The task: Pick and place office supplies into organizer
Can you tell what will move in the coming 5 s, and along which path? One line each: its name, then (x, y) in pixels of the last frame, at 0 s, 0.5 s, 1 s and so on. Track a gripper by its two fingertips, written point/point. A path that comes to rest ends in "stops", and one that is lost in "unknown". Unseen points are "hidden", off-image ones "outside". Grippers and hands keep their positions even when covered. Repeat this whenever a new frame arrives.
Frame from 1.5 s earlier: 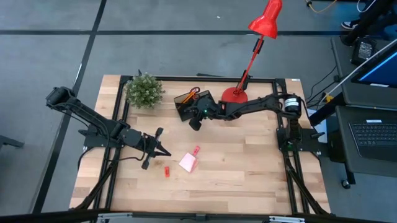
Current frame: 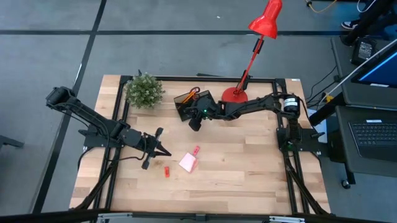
robot's left gripper: (171, 155)/(171, 155) (172, 152)/(172, 153) (172, 151)/(172, 151) (171, 153)/(171, 153) (175, 167)/(175, 167) (173, 167)/(170, 170) (169, 167)/(164, 171) (168, 169)/(162, 171) stops
robot's right gripper: (188, 114)/(191, 109) (196, 120)/(198, 116) (210, 130)/(210, 130) (214, 133)/(215, 132) (214, 137)/(214, 136) (215, 138)/(215, 138) (214, 139)/(215, 138) (215, 146)/(215, 145) (216, 149)/(216, 148) stops

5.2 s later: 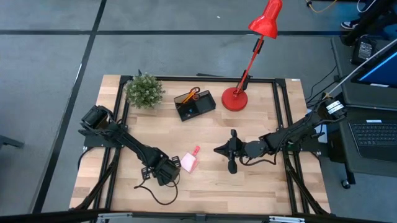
small red eraser: hidden hidden hidden hidden (183, 145) (187, 133) (190, 117) (190, 112) (190, 111) hidden hidden
robot's left gripper: (167, 172)/(162, 173) (166, 172)/(164, 174) (168, 172)/(166, 173) (174, 165)/(171, 167) (181, 153)/(179, 156) (188, 134)/(187, 137) (189, 114)/(189, 117) (187, 109)/(188, 111) stops

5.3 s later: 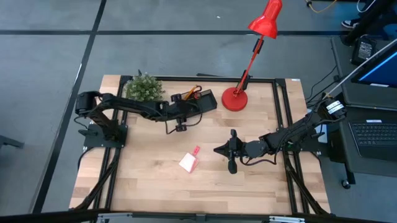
robot's left gripper: (187, 108)/(188, 114) (187, 119)/(187, 122) (189, 132)/(189, 132) (183, 134)/(183, 134) (175, 141)/(175, 141) stops
robot's right gripper: (214, 151)/(214, 150) (214, 151)/(214, 150) (213, 150)/(213, 149) (209, 150)/(209, 149) (206, 151)/(206, 151) (202, 151)/(202, 151) (199, 148)/(198, 145) (199, 148)/(196, 142) (198, 148)/(195, 142) (199, 153)/(195, 148) (199, 154)/(195, 149)

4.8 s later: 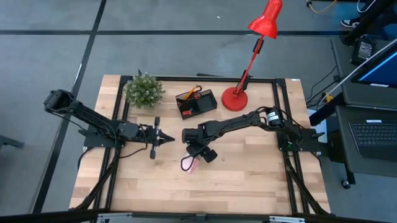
small pink highlighter: hidden hidden hidden hidden hidden hidden hidden (193, 129) (193, 122) (192, 116) (190, 112)
robot's left gripper: (175, 140)/(175, 140) (175, 140)/(175, 140) (175, 140)/(175, 140) (175, 140)/(175, 140) (175, 140)/(175, 140) (175, 140)/(175, 140) (175, 140)/(175, 140) (175, 140)/(175, 140) (175, 137)/(175, 137) (175, 129)/(175, 129) (175, 129)/(175, 129)
robot's right gripper: (198, 154)/(194, 149) (201, 155)/(197, 149) (199, 155)/(196, 150) (198, 153)/(196, 151) (198, 153)/(196, 151) (196, 149)/(194, 146) (197, 140)/(196, 137) (192, 131)/(192, 128) (191, 126)/(191, 124) (191, 119)/(192, 116) (191, 110)/(191, 108)

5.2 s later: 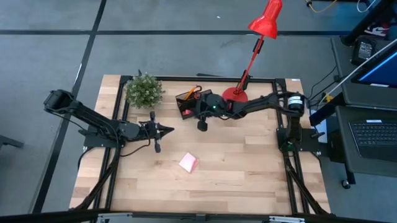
robot's right gripper: (189, 113)/(190, 111) (189, 111)/(189, 108) (190, 111)/(191, 108) (190, 112)/(191, 107) (189, 114)/(190, 108) (192, 130)/(192, 125) (197, 156)/(195, 151) (196, 167)/(193, 161) (195, 174)/(191, 168) (195, 171)/(191, 165) (196, 169)/(191, 163)

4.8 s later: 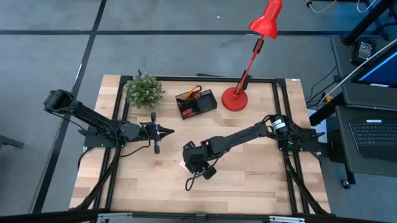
pink sticky note pad: (189, 162) (189, 162) (189, 160) (189, 158) (189, 157) (188, 156) (187, 154) (187, 153) (187, 153) (186, 150) (186, 148)
robot's right gripper: (195, 168)/(190, 162) (196, 169)/(191, 163) (195, 167)/(192, 163) (193, 163)/(192, 162) (193, 164)/(192, 161) (195, 164)/(192, 158) (194, 160)/(192, 154) (194, 158)/(192, 153) (193, 157)/(191, 152) (192, 154)/(192, 154) (192, 153)/(192, 153)

